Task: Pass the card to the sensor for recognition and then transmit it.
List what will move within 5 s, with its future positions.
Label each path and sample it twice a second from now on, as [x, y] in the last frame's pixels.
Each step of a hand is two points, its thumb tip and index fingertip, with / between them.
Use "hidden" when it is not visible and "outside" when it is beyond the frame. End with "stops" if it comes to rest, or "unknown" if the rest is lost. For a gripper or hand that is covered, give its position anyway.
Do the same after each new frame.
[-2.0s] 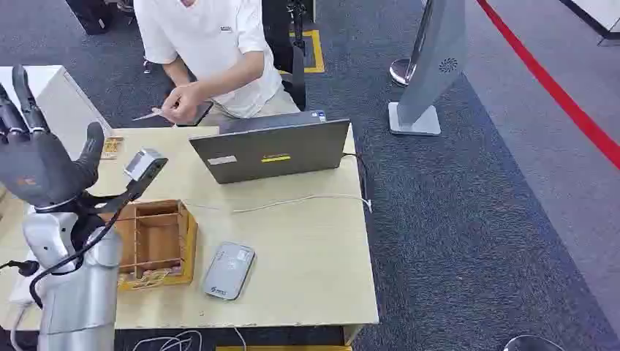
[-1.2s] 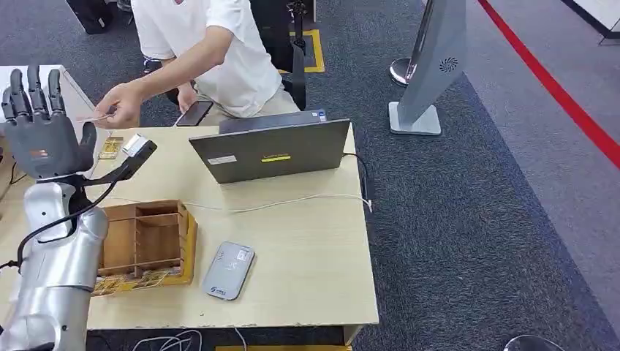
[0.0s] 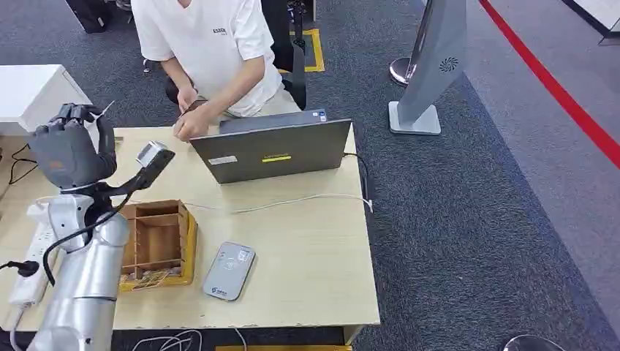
white card: [100, 114] [94, 197] [139, 233] hidden hidden hidden hidden [171, 217] hidden hidden [158, 155]
robot hand: [103, 118]/[92, 111] [104, 200]/[95, 195] [142, 237]/[134, 232] [185, 259]/[180, 253] [212, 273]/[209, 266] [210, 266]/[207, 258] [196, 248]/[193, 240] [183, 231]/[179, 221] [127, 174]/[121, 164] [86, 129]/[72, 105] [108, 141]/[79, 82]
human hand on the left: [197, 99]/[185, 112] [192, 107]/[181, 113] [192, 108]/[182, 113] [190, 108]/[181, 114] [189, 109]/[180, 114] [190, 108]/[181, 115] [192, 106]/[181, 115] [194, 105]/[182, 115] [192, 104]/[181, 115] stops
human hand on the right: [175, 131]/[180, 139] [179, 141]/[184, 146] [178, 141]/[184, 146] [180, 141]/[185, 147] [180, 142]/[185, 147] [180, 140]/[185, 147] [180, 138]/[185, 146] [180, 137]/[185, 145] [131, 119]/[135, 141] [103, 113]/[108, 140] [156, 140]/[164, 145]

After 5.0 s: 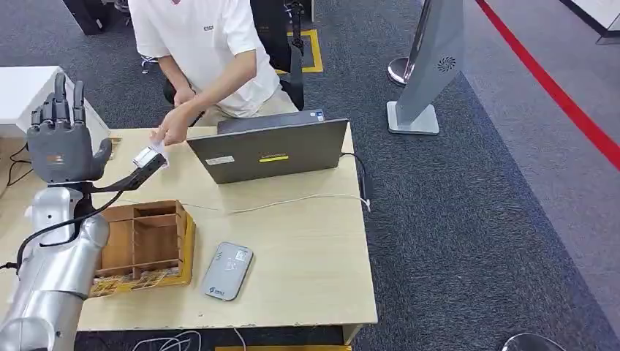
white card: [158, 155] [191, 153] stops
robot hand: [108, 141]/[79, 82] [183, 180]/[174, 130] [187, 224]/[194, 185] [184, 267]/[199, 224] [170, 298]/[183, 247] [155, 304]/[161, 250] [149, 298]/[152, 242] [146, 288]/[144, 269] [146, 282]/[143, 271] [152, 283]/[148, 255] [157, 284]/[152, 239]
human hand on the left: [189, 101]/[178, 110] [195, 110]/[185, 118] [197, 109]/[188, 116] [201, 111]/[191, 117] stops
human hand on the right: [156, 140]/[164, 145] [192, 126]/[192, 134] [243, 115]/[246, 122] [263, 111]/[268, 118] [263, 112]/[267, 118] [263, 112]/[267, 118] [263, 112]/[267, 118] [263, 112]/[267, 118] [263, 112]/[267, 118] [233, 96]/[235, 100] [203, 80]/[202, 83]

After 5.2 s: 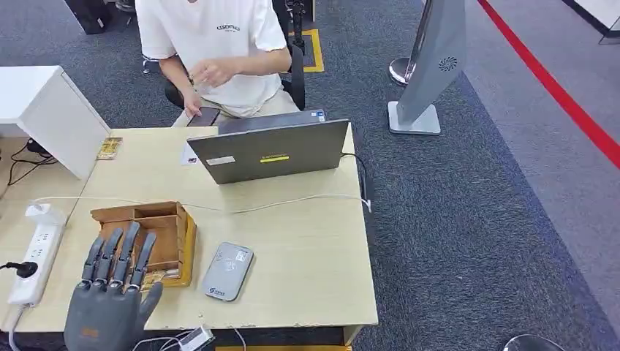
yellow patterned card: [147, 280] [147, 280] [147, 280] [147, 280] [147, 280] [147, 281] [145, 284] [143, 284] [143, 283] [156, 278] [95, 154]
robot hand: [159, 284]/[153, 234] [162, 302]/[163, 248] [161, 316]/[168, 259] [145, 303]/[149, 245] [137, 296]/[137, 242] [139, 292]/[137, 259] [136, 289]/[135, 270] [135, 288]/[135, 272] [137, 286]/[140, 272] [144, 287]/[151, 270] [84, 162]/[82, 142]
human hand on the right: [193, 75]/[191, 77] [196, 33]/[192, 30] [201, 2]/[195, 0] [201, 2]/[195, 0] [201, 2]/[195, 0] [201, 2]/[195, 0] [201, 2]/[195, 0] [200, 2]/[194, 0] [200, 2]/[195, 0] [187, 13]/[180, 14] [126, 72]/[103, 100]

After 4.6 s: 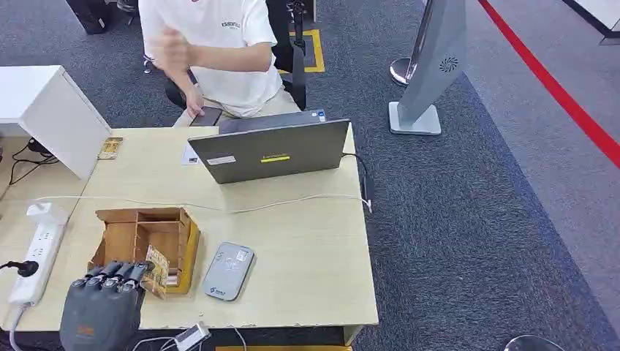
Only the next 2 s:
yellow patterned card: [155, 271] [74, 112] [75, 117] [117, 137] [150, 153]
robot hand: [141, 284]/[148, 265] [63, 117]/[58, 97] [62, 126]/[54, 107] outside outside
human hand on the left: [202, 113]/[194, 119] [199, 115]/[190, 120] [197, 115]/[188, 120] [193, 113]/[184, 120] [191, 111]/[180, 120]
human hand on the right: [165, 32]/[152, 43] [112, 86]/[85, 121] [79, 117]/[81, 126] [133, 117]/[133, 126] [175, 116]/[174, 125]

